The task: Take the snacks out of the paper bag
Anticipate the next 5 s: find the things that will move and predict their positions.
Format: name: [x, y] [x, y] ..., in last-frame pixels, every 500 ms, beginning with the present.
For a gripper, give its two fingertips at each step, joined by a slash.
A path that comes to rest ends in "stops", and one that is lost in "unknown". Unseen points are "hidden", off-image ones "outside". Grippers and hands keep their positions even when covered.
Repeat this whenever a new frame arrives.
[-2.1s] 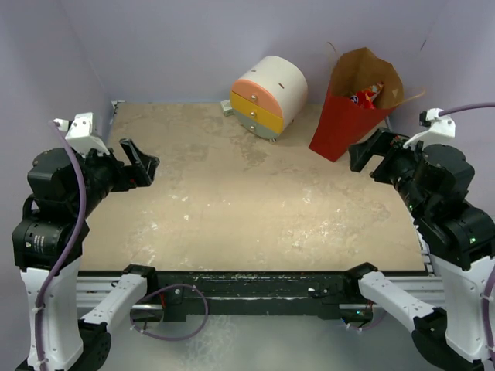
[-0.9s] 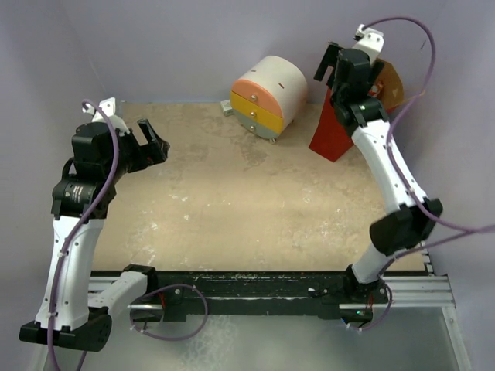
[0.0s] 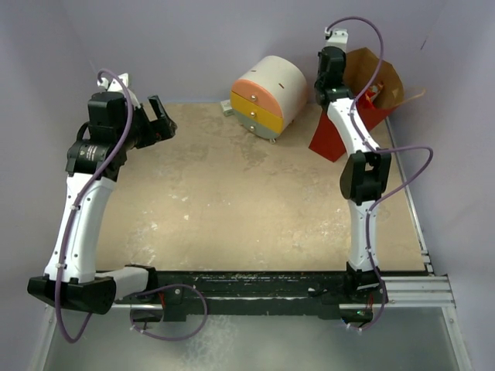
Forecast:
red paper bag: [357, 103] [366, 116] [334, 145] [309, 168] [309, 169] [309, 169] [309, 169] [307, 169] [299, 170] [286, 172] [284, 175]
large red snack packet: [362, 103] [371, 117] [337, 144] [309, 165] [309, 167] [309, 167] [309, 167] [308, 167] [301, 170] [294, 172] [286, 172]
robot's left gripper: [147, 133]/[175, 125] [165, 134]/[190, 124] [163, 149]/[185, 138] [171, 161]/[192, 149] [175, 165]/[195, 153] [176, 170]/[196, 158] [177, 179]/[196, 169] [178, 176]/[198, 167] [182, 172]/[200, 163] [210, 157]/[226, 151] [251, 141]/[273, 139]
robot's right gripper: [332, 65]/[333, 65] [346, 74]/[346, 74] [324, 117]/[324, 117] [270, 163]/[271, 163] [265, 154]/[294, 145] [343, 109]/[378, 114] [359, 118]/[383, 126] [355, 124]/[356, 124] [341, 120]/[341, 120] [317, 120]/[317, 120] [315, 120]/[315, 120]

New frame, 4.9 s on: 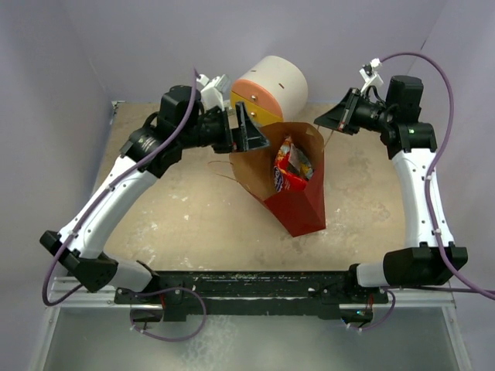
red paper bag: [285, 174] [284, 180] [283, 179] [284, 178] [285, 177] [284, 177] [284, 177] [295, 176] [305, 176] stops
large red snack packet: [291, 172] [265, 175] [265, 174] [266, 174] [267, 173] [267, 173] [267, 173] [278, 169] [291, 172] [292, 177] [291, 178]
yellow M&M's packet: [306, 171] hidden hidden hidden hidden hidden hidden [312, 179] [315, 182] [311, 182] [309, 182]
silver snack packets: [303, 161] hidden hidden hidden [307, 162] [306, 162] hidden [313, 168] [314, 172] [309, 174] [306, 174]
robot's left gripper: [248, 145]/[269, 143] [257, 138]/[281, 135] [262, 151]/[287, 144] [274, 151]/[297, 146] [243, 146]/[270, 143] [201, 164]/[227, 158] [221, 169]/[224, 168] [236, 149]/[236, 149] [262, 151]/[262, 151] [252, 164]/[252, 164] [254, 164]/[254, 164]
robot's right gripper: [315, 120]/[315, 120] [314, 122]/[314, 122] [314, 127]/[314, 127] [330, 129]/[330, 129] [341, 133]/[341, 133] [336, 134]/[337, 134] [324, 137]/[325, 137] [344, 130]/[346, 130] [347, 131]/[349, 131] [340, 113]/[342, 113] [359, 133]/[391, 141]

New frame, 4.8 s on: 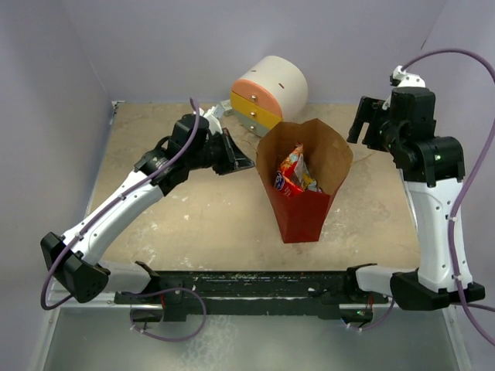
large red snack packet: [292, 178] [290, 178] [288, 178] [287, 181] [288, 183] [287, 181] [289, 179] [288, 167] [280, 130] [194, 146] [204, 206]
robot's left gripper: [253, 163]/[253, 163] [253, 163]/[255, 162] [237, 128]/[262, 130] [286, 158]/[308, 169] [277, 161]/[300, 172] [284, 152]/[296, 157] [294, 153]/[294, 153] [303, 132]/[303, 132] [276, 73]/[276, 73] [180, 89]/[180, 89] [192, 169]/[192, 169]
robot's right gripper: [353, 130]/[382, 135] [355, 141]/[358, 141] [350, 136]/[350, 136] [348, 137]/[348, 137] [347, 140]/[347, 140] [345, 140]/[345, 140] [345, 140]/[345, 140] [344, 141]/[344, 141] [343, 140]/[343, 140] [342, 141]/[342, 141] [337, 142]/[337, 142]

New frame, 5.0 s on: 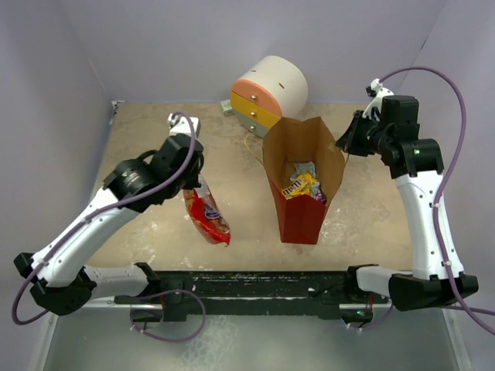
red paper bag: [303, 179] [303, 179] [303, 179] [303, 177] [320, 183] [323, 190] [327, 194] [324, 201] stops
large red snack packet: [206, 210] [193, 207] [180, 204] stops
yellow M&M's packet: [295, 188] [295, 188] [295, 188] [305, 183] [323, 197] [325, 204] [330, 203] [321, 201] [324, 203] [331, 206] [332, 208]
yellow M&M's packet: [308, 182] [308, 182] [308, 182] [316, 179] hidden [312, 183] [311, 188] [309, 194] [310, 195] [313, 194] hidden
silver snack packets: [304, 172] [304, 172] [304, 172] [314, 168] hidden hidden hidden hidden hidden hidden hidden
robot's left gripper: [192, 171]/[192, 171] [143, 176]/[143, 176] [203, 153]/[223, 158] [184, 153]/[215, 155] [190, 167]/[220, 169] [224, 181]/[246, 184] [268, 202]/[286, 212] [267, 214]/[285, 226] [298, 233]/[306, 237] [320, 220]/[330, 221] [322, 215]/[332, 214]
robot's right gripper: [337, 142]/[337, 142] [336, 143]/[336, 143] [337, 142]/[337, 142] [353, 136]/[353, 136] [321, 132]/[321, 132] [315, 162]/[315, 162] [312, 188]/[312, 188] [305, 194]/[305, 194] [310, 185]/[310, 185] [312, 178]/[312, 178] [312, 178]/[312, 178]

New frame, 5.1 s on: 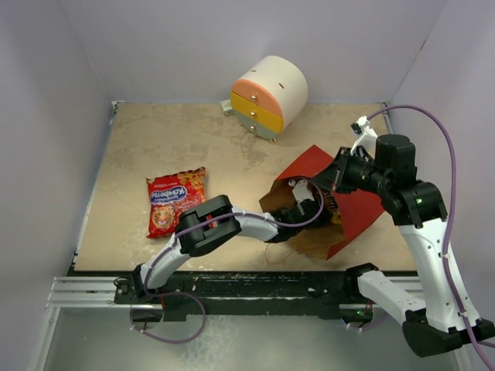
red paper bag: [322, 202] [322, 203] [323, 205] [327, 205] [332, 204] [332, 199] [332, 194] [331, 197] [331, 197] [330, 198] [325, 199]
yellow M&M's packet: [332, 209] [325, 211] [302, 215] [249, 203] [212, 179] [202, 164] [196, 150] stops
yellow M&M's packet: hidden hidden hidden [307, 207] [310, 213] [314, 204] [317, 193] [315, 199] [315, 200] [314, 200] [311, 199]
silver snack packets: hidden hidden [313, 186] [310, 190] [307, 193] [313, 185] [320, 172] [313, 176] stops
brown and purple candy packets: hidden [339, 210] [342, 211] [348, 210] [351, 209] [350, 206] [347, 201] [348, 203] [348, 203] [346, 204] [340, 206]
robot's left gripper: [324, 214]/[330, 214] [321, 218]/[321, 218] [302, 223]/[302, 223] [238, 220]/[238, 220] [210, 188]/[210, 188] [202, 176]/[202, 176] [198, 150]/[198, 150] [194, 152]/[194, 152] [178, 153]/[193, 150] [233, 192]/[247, 192] [278, 198]/[290, 206]
robot's right gripper: [312, 178]/[312, 178] [315, 174]/[315, 174] [320, 180]/[320, 180] [344, 148]/[344, 148] [349, 141]/[349, 141] [352, 134]/[352, 134] [345, 134]/[345, 134] [345, 135]/[345, 135] [344, 135]/[344, 135] [336, 136]/[336, 136] [326, 138]/[326, 138]

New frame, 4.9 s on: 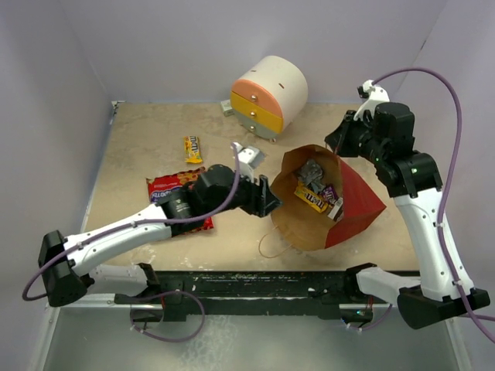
yellow M&M's packet: [311, 199] [311, 199] hidden hidden [312, 203] [307, 205] [277, 199] [233, 176] [174, 152] [174, 147] [177, 154]
silver snack packets: [311, 175] [312, 175] [311, 174] [311, 174] hidden hidden hidden [296, 188] [298, 187] [301, 182] [302, 182]
small purple candy packet: [329, 195] [329, 195] [327, 195] hidden [329, 197] [326, 198] [321, 200] [318, 202] [319, 201] [321, 198] [322, 198]
robot's left gripper: [270, 195]/[282, 202] [295, 207]/[299, 208] [308, 211]/[311, 211] [302, 204]/[310, 203] [299, 190]/[306, 188] [301, 192]/[301, 192] [289, 194]/[289, 194] [232, 163]/[232, 163] [166, 144]/[166, 144] [170, 140]/[170, 140] [162, 148]/[176, 145]
robot's right gripper: [327, 137]/[327, 137] [322, 140]/[322, 140] [322, 145]/[322, 145] [325, 146]/[325, 146] [326, 150]/[326, 150] [326, 149]/[326, 149] [328, 157]/[328, 157] [334, 141]/[334, 141] [337, 139]/[337, 139] stops

